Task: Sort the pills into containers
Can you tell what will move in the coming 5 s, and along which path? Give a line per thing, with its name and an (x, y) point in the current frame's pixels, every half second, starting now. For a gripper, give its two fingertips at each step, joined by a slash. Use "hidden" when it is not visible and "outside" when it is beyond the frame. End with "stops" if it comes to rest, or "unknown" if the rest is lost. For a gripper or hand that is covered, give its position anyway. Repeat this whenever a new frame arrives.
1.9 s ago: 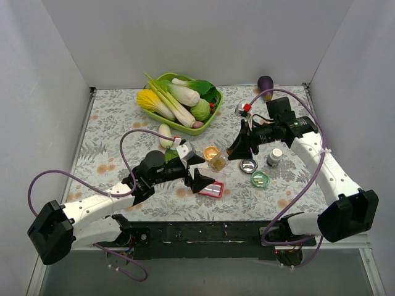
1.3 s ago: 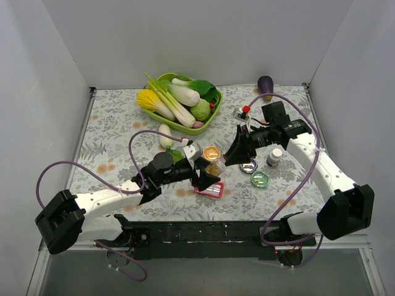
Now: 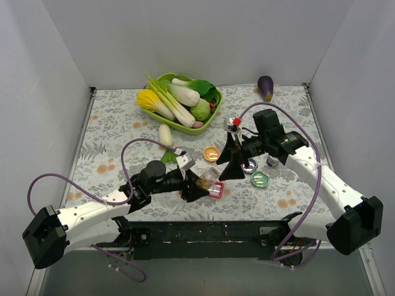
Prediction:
clear bottle of yellow pills: (207, 179) (206, 181) (206, 181) (205, 190) (204, 187) stops
copper-coloured bottle cap: (214, 172) (213, 174) (213, 173) (214, 182) (213, 179) (212, 176) (210, 174) (213, 178) stops
robot's left gripper: (205, 183)/(209, 192) (204, 184)/(209, 193) (205, 183)/(209, 192) (204, 192)/(206, 202) (203, 191)/(206, 201) (203, 186)/(207, 195) stops
robot's right gripper: (218, 178)/(216, 164) (210, 176)/(212, 168) (210, 175)/(212, 170) (213, 190)/(209, 180) (218, 177)/(213, 158) (211, 180)/(212, 173) (209, 178)/(210, 173) (215, 185)/(209, 174) (211, 180)/(207, 161) (209, 181)/(211, 174) (213, 184)/(209, 175)

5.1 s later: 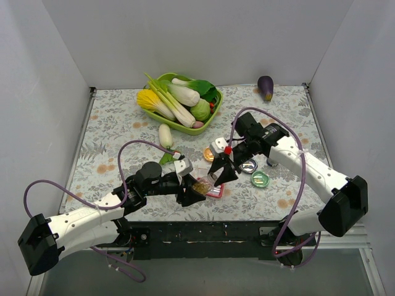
robot's right gripper: (213, 184)/(208, 175) (213, 181)/(208, 171) (212, 183)/(206, 166) (209, 180)/(210, 172) (208, 180)/(207, 172) (212, 183)/(205, 173) (212, 182)/(205, 173) (218, 193)/(202, 173) (216, 171)/(211, 146) (207, 181)/(207, 172) (203, 183)/(203, 175)

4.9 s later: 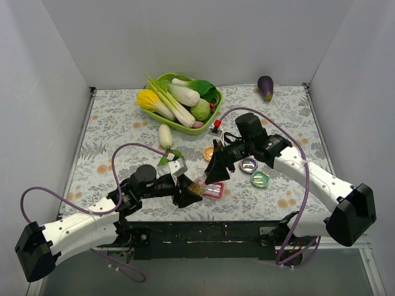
clear bottle of yellow pills: (198, 186) (198, 187) (198, 187) (197, 182) (195, 177) (192, 161) (159, 124) (155, 134) (165, 151) (174, 167) (183, 183)
copper-coloured bottle cap: (206, 178) (205, 179) (209, 178) (225, 162) (241, 145) (258, 129) hidden hidden hidden hidden (289, 160)
robot's left gripper: (199, 188)/(202, 198) (198, 188)/(202, 198) (197, 191)/(201, 201) (198, 192)/(201, 203) (197, 192)/(200, 203) (198, 163)/(203, 176) (166, 99)/(172, 112) (169, 117)/(173, 127) (177, 167)/(180, 179) (188, 176)/(192, 186) (186, 181)/(188, 192)
robot's right gripper: (204, 182)/(204, 174) (203, 183)/(202, 177) (206, 188)/(199, 179) (208, 189)/(200, 182) (216, 170)/(210, 161) (251, 133)/(256, 125) (268, 130)/(275, 126) (287, 136)/(295, 133) (286, 155)/(293, 153) (288, 155)/(303, 152) (291, 152)/(307, 149)

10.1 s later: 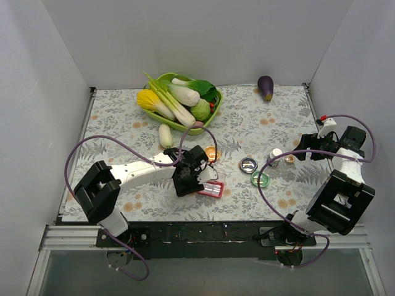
clear bottle of yellow pills: hidden hidden hidden hidden hidden hidden (194, 179) (189, 173) (186, 176) (185, 181) (183, 186)
robot's left gripper: (180, 184)/(183, 195) (179, 184)/(182, 195) (179, 183)/(182, 194) (181, 182)/(183, 193) (179, 184)/(182, 195) (178, 187)/(182, 198) (185, 180)/(190, 191) (194, 165)/(199, 179) (188, 171)/(192, 186) (187, 180)/(190, 194) (188, 182)/(192, 195)
robot's right gripper: (293, 152)/(310, 149) (294, 152)/(311, 149) (294, 152)/(311, 149) (294, 152)/(311, 149) (294, 152)/(311, 149) (294, 152)/(311, 149) (294, 152)/(311, 149) (297, 146)/(316, 139) (298, 144)/(313, 133) (287, 163)/(299, 153) (285, 163)/(296, 156)

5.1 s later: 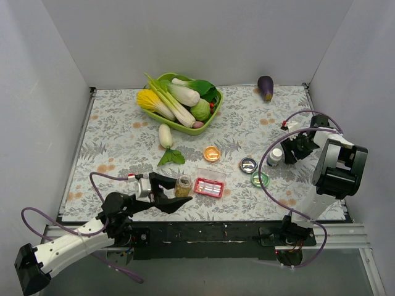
clear bottle of yellow pills: (183, 186) (191, 189) (199, 191) (201, 190) (203, 190) (202, 189) (201, 183) (206, 161) (207, 167) (208, 175) (207, 178)
copper-coloured bottle cap: hidden hidden (231, 154) (218, 177) (213, 181) (210, 180) (206, 175) (213, 154) (215, 162) (216, 169) (215, 172)
robot's left gripper: (189, 182)/(192, 195) (192, 186)/(194, 199) (201, 191)/(203, 202) (204, 190)/(206, 201) (205, 190)/(207, 201) (205, 190)/(207, 201) (203, 183)/(207, 194) (204, 157)/(211, 167) (209, 158)/(214, 170) (209, 175)/(212, 187) (208, 178)/(211, 190)
robot's right gripper: (286, 162)/(295, 156) (290, 158)/(297, 154) (235, 156)/(235, 146) (219, 186)/(214, 176) (214, 187)/(209, 177) (212, 189)/(207, 179) (207, 182)/(205, 173) (209, 158)/(214, 152) (225, 148)/(224, 129) (222, 183)/(209, 162) (216, 179)/(208, 166)

